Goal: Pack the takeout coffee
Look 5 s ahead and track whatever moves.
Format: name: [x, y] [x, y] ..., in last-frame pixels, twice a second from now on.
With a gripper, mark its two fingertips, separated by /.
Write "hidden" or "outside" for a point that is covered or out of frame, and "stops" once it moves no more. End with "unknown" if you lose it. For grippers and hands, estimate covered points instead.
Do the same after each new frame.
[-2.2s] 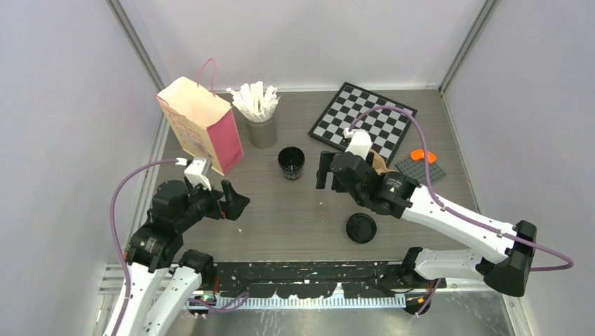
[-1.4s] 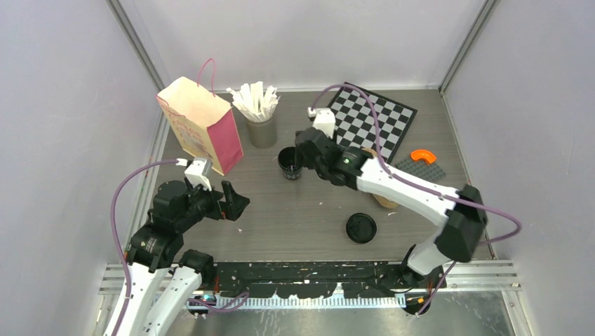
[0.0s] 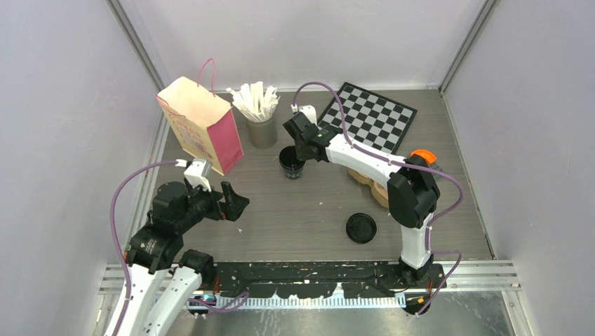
black coffee cup with lettering: [292, 161] [291, 161] [289, 165] [290, 167] [292, 160] [289, 157] [293, 200] [296, 225] stops
robot's right gripper: [305, 154]/[308, 153] [306, 153]/[306, 153] [302, 157]/[302, 157] [303, 158]/[303, 158] [305, 152]/[305, 152] [303, 149]/[303, 149] [300, 195]/[300, 195] [309, 214]/[309, 214] [312, 208]/[320, 207] [343, 210]/[352, 211] [345, 218]/[351, 218]

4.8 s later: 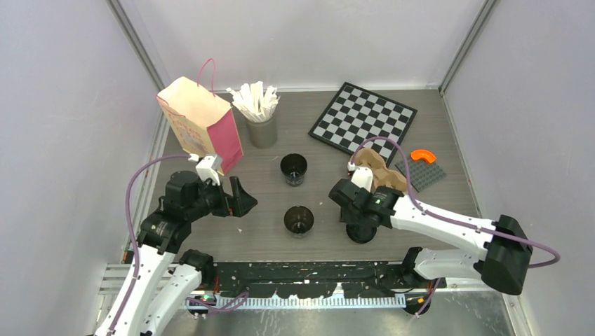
black round cup lid: [361, 227] [361, 227] [361, 227] [361, 227] [361, 227] [361, 227] [342, 213] [302, 194] [290, 197] [285, 198] [284, 198]
robot's left gripper: [232, 198]/[256, 200] [232, 197]/[255, 200] [232, 197]/[255, 200] [232, 197]/[255, 200] [232, 197]/[255, 200] [231, 197]/[255, 200] [240, 197]/[262, 200] [257, 187]/[271, 197] [263, 177]/[275, 203] [274, 182]/[281, 214] [281, 182]/[288, 214]
robot's right gripper: [344, 215]/[352, 216] [344, 221]/[350, 221] [345, 222]/[349, 222] [348, 224]/[349, 224] [349, 224]/[349, 224] [350, 222]/[350, 222] [340, 210]/[340, 210] [303, 194]/[303, 194] [289, 194]/[289, 194] stops

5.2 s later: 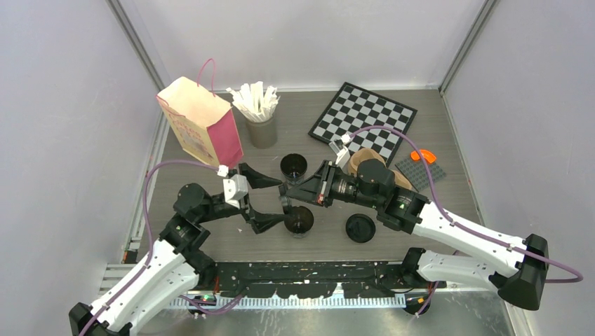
black round cup lid: [284, 198] [285, 195] [281, 195] [279, 195] [287, 203] [295, 218] stops
robot's left gripper: [282, 182]/[289, 214] [281, 181]/[288, 209] [279, 185]/[287, 210] [267, 180]/[280, 200] [274, 196]/[292, 210] [283, 205]/[302, 219] [287, 207]/[306, 222] [288, 210]/[307, 225] [287, 208]/[309, 226] [291, 196]/[313, 215] [260, 197]/[283, 205]
robot's right gripper: [287, 193]/[287, 193] [289, 192]/[289, 192] [295, 191]/[297, 193] [320, 200]/[333, 204] [330, 205]/[349, 210] [336, 207]/[355, 211] [339, 207]/[358, 212] [340, 208]/[359, 213] [340, 208]/[359, 212] [333, 213]/[353, 215] [308, 215]/[327, 214]

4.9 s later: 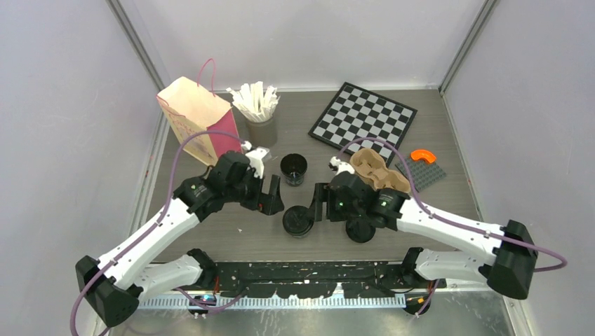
robot's left gripper: [260, 198]/[283, 206] [270, 213]/[286, 216] [275, 215]/[287, 217] [279, 215]/[289, 216] [283, 215]/[291, 216] [284, 217]/[291, 217] [286, 219]/[292, 219] [290, 211]/[299, 212] [279, 218]/[292, 219] [283, 226]/[293, 221] [285, 226]/[292, 222]
robot's right gripper: [308, 214]/[327, 214] [302, 215]/[318, 213] [305, 215]/[316, 213] [306, 214]/[314, 213] [306, 214]/[313, 214] [305, 216]/[316, 215] [301, 215]/[317, 213] [303, 216]/[316, 215] stops

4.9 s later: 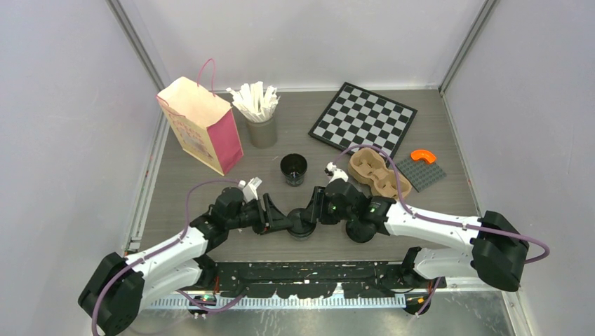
robot's right gripper: [303, 216]/[313, 217] [303, 216]/[312, 217] [298, 216]/[306, 216] [295, 217]/[305, 215] [303, 217]/[318, 216] [294, 234]/[309, 235] [295, 231]/[307, 233] [299, 230]/[307, 233] [300, 229]/[307, 232] [300, 230]/[307, 232] [302, 222]/[309, 223]

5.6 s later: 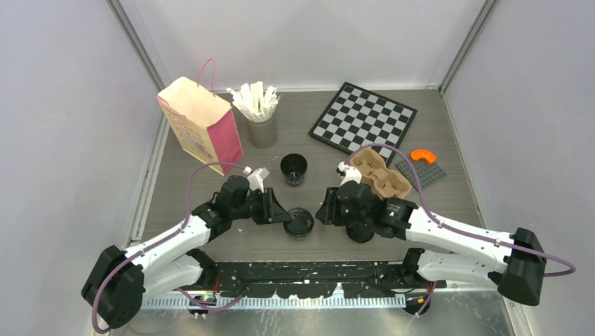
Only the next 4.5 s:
black coffee cup with lettering: [298, 224] [298, 224] [298, 224] [298, 226] [298, 226] [282, 230] [263, 233] stops
black round cup lid: [298, 222] [299, 222] [299, 221] [298, 225] [298, 223] [295, 228] [276, 234] [274, 235] [274, 233] [273, 230]
robot's left gripper: [285, 217]/[290, 217] [287, 217]/[291, 216] [287, 215]/[291, 214] [280, 220]/[290, 219] [265, 209]/[282, 211] [255, 211]/[278, 215] [248, 209]/[272, 212] [237, 219]/[262, 213] [235, 222]/[257, 213] [243, 220]/[259, 214]
robot's right gripper: [317, 215]/[326, 215] [309, 214]/[315, 213] [308, 211]/[312, 211] [306, 215]/[318, 213] [304, 215]/[315, 212] [305, 215]/[310, 213] [296, 219]/[309, 213] [280, 245]/[289, 224] [273, 248]/[277, 222] [271, 243]/[277, 217]

